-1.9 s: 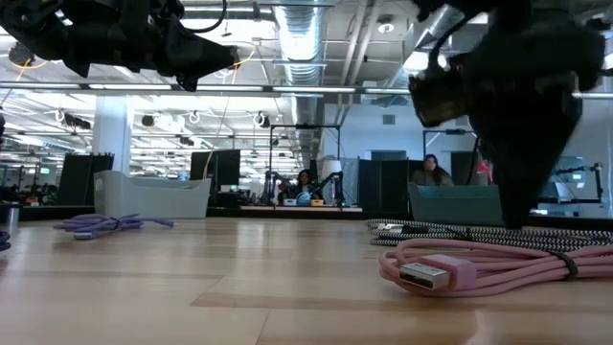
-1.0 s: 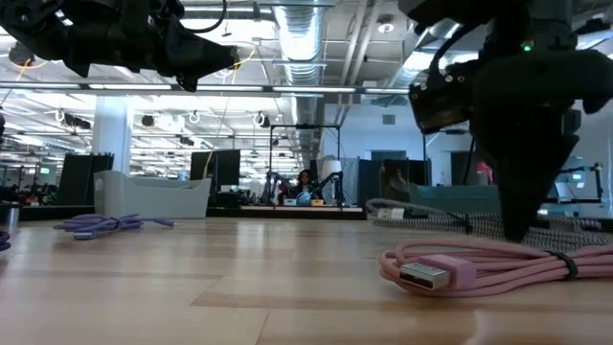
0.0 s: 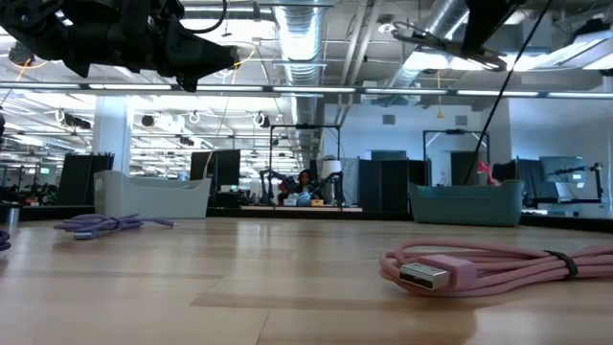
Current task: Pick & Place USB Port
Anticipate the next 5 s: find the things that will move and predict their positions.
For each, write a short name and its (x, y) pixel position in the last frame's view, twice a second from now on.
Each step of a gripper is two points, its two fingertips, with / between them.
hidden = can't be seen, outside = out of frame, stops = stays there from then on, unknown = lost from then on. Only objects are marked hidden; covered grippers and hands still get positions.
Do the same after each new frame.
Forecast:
black and white braided USB cable: (448, 48) (467, 86) (461, 122) (460, 152) (463, 177) (465, 197) hidden hidden hidden hidden hidden
robot's right gripper: (465, 58)/(465, 57) (487, 98)/(488, 98) (472, 130)/(472, 130) (472, 158)/(473, 158) (479, 180)/(480, 180) (485, 214)/(485, 214) (478, 206)/(483, 203) (449, 159)/(456, 162) (378, 66)/(376, 77) (396, 35)/(390, 47) (394, 21)/(387, 34)

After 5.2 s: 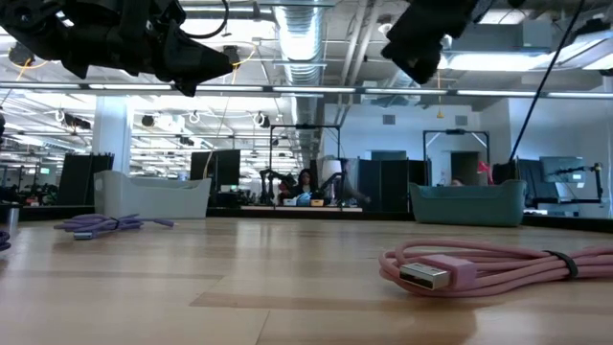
pink USB cable: (512, 267) (512, 267) (512, 267) (533, 252) (501, 238) (469, 223) (431, 169) (375, 92) (308, 87) (273, 86) (264, 91)
robot's right gripper: (389, 34)/(384, 48) (455, 119)/(450, 134) (611, 141)/(593, 163) outside outside outside (502, 122)/(502, 122) (432, 96)/(432, 96) (342, 93)/(342, 93) (319, 101)/(319, 101) (302, 93)/(302, 93)

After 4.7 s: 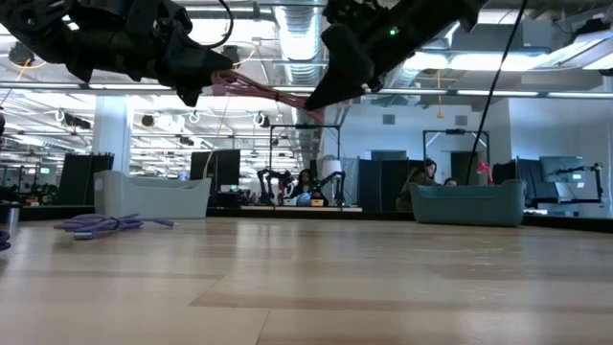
pink USB cable: (265, 93) (263, 89) (261, 85) (261, 83) (261, 83) (258, 99) (241, 122) (207, 133) (179, 149) (157, 167) (149, 179)
robot's left gripper: (236, 77)/(231, 65) (236, 76)/(231, 64) (236, 74)/(232, 65) (234, 70)/(234, 69) (234, 70)/(234, 69) (235, 87)/(235, 86) (224, 107)/(224, 107) (194, 114)/(195, 114) (165, 132)/(166, 132) (145, 150)/(146, 150) (142, 150)/(146, 150)
robot's right gripper: (308, 105)/(308, 105) (302, 91)/(302, 91) (303, 92)/(303, 92) (303, 92)/(303, 92) (302, 92)/(303, 92) (312, 102)/(316, 102) (372, 94)/(376, 95) (424, 77)/(427, 80) (456, 80)/(459, 83) (461, 73)/(464, 76) (461, 72)/(464, 76)

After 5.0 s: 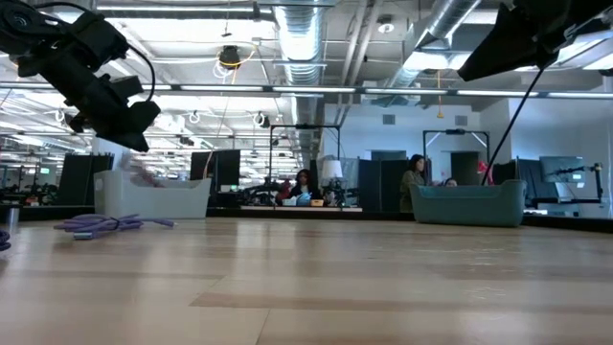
robot's left gripper: (142, 150)/(146, 150) (145, 145)/(151, 145) (148, 141)/(154, 142) (188, 114)/(189, 108) (194, 104)/(194, 103) (190, 98)/(190, 98) (143, 137)/(143, 136) (151, 121)/(152, 121) (118, 175)/(121, 174) (121, 203)/(132, 201) (119, 222)/(129, 223)

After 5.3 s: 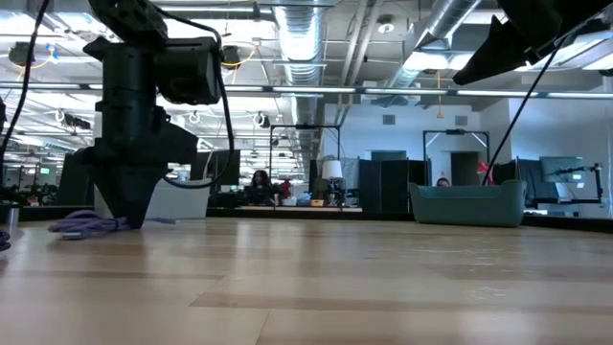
light purple USB cable: (104, 225) (79, 221) (129, 193) (159, 119) (146, 122) (147, 153) (148, 162) hidden hidden hidden hidden
robot's left gripper: (119, 231)/(129, 234) (132, 224)/(133, 224) (172, 179)/(172, 179) (182, 102)/(182, 102) (166, 106)/(166, 106) (164, 141)/(164, 141) (159, 154)/(159, 155) (160, 150)/(165, 153) (200, 133)/(202, 132) (214, 78)/(212, 72) (207, 25)/(205, 15)

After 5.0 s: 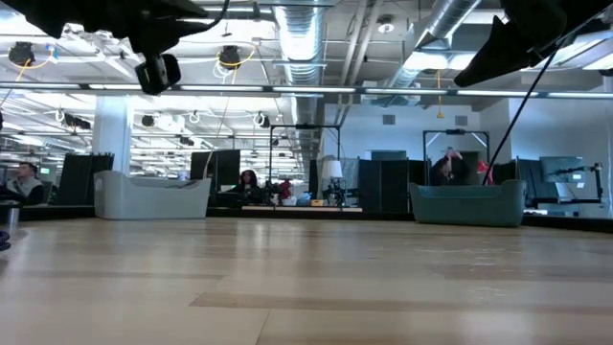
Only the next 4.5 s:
robot's left gripper: (207, 25)/(205, 15) (184, 69)/(184, 69) (176, 39)/(175, 38) (128, 78)/(127, 78) (56, 84)/(54, 84) (18, 142)/(10, 142) (36, 4)/(33, 3) (26, 80)/outside outside outside
robot's right gripper: (457, 81)/(459, 82) (458, 82)/(460, 84) (447, 80)/(450, 83) (428, 116)/(433, 115) (426, 132)/(431, 131) stops

